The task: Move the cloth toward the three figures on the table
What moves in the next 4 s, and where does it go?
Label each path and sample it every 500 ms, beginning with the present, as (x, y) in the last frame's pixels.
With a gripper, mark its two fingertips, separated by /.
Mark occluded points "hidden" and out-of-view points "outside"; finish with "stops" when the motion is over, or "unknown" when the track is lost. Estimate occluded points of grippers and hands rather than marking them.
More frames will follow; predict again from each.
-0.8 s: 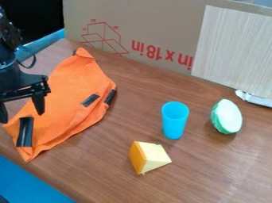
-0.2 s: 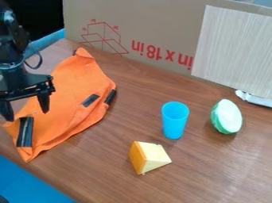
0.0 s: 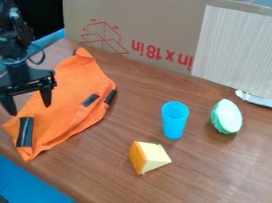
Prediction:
orange cloth with black tape strips: (64, 103) (64, 103) (65, 101) (67, 97) (70, 95) (90, 96) (107, 99) (120, 103) (133, 108)
yellow cheese wedge: (148, 157) (148, 157) (148, 157) (148, 157) (148, 157) (148, 157) (148, 158) (150, 160) (151, 161)
black robot gripper: (14, 115)/(48, 107) (23, 114)/(54, 105) (30, 110)/(59, 103) (34, 107)/(62, 100) (37, 105)/(64, 97) (59, 107)/(84, 99) (77, 110)/(102, 101) (90, 112)/(115, 102) (103, 115)/(128, 104)

